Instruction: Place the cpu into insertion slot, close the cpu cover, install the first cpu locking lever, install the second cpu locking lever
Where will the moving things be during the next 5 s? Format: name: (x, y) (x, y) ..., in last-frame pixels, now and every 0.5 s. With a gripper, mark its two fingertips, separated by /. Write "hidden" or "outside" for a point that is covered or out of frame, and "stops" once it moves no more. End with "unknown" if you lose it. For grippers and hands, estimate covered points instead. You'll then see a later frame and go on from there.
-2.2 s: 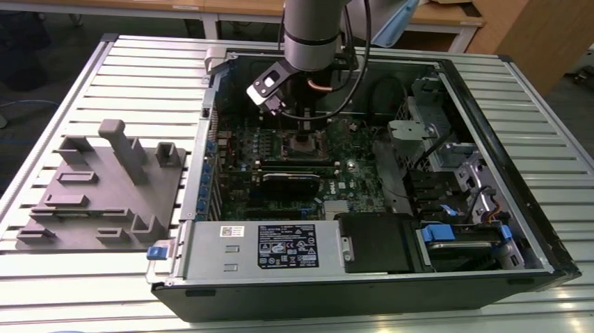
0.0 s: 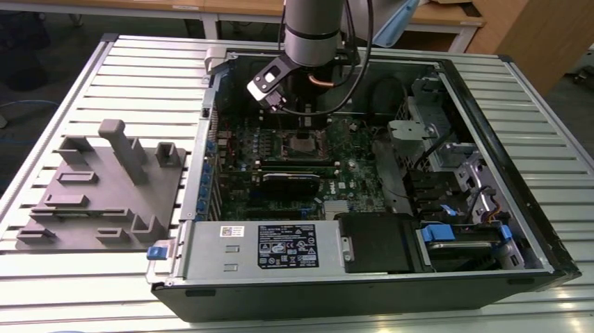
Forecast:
gripper: (303, 139)/(303, 139) (303, 139)/(303, 139) (303, 138)/(303, 138) (303, 137)/(303, 137) (303, 136)/(303, 136) (303, 136)/(303, 136) (303, 134)/(303, 134) (304, 132)/(304, 132) (304, 128)/(304, 128) stops

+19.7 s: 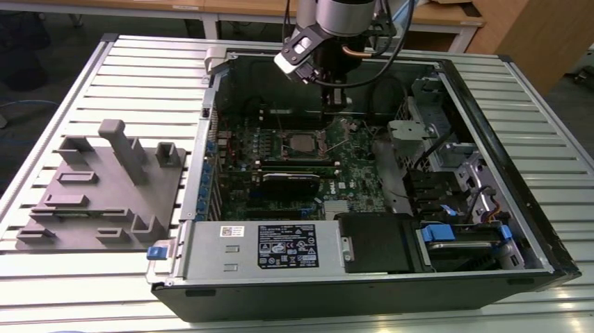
gripper: (326, 121)/(326, 121) (326, 121)/(326, 121) (328, 122)/(328, 121) (328, 122)/(328, 122) (329, 122)/(329, 122) (329, 122)/(329, 122) (332, 122)/(332, 122) (335, 122)/(335, 122) (339, 122)/(339, 122) (343, 122)/(343, 122) (347, 123)/(347, 122)

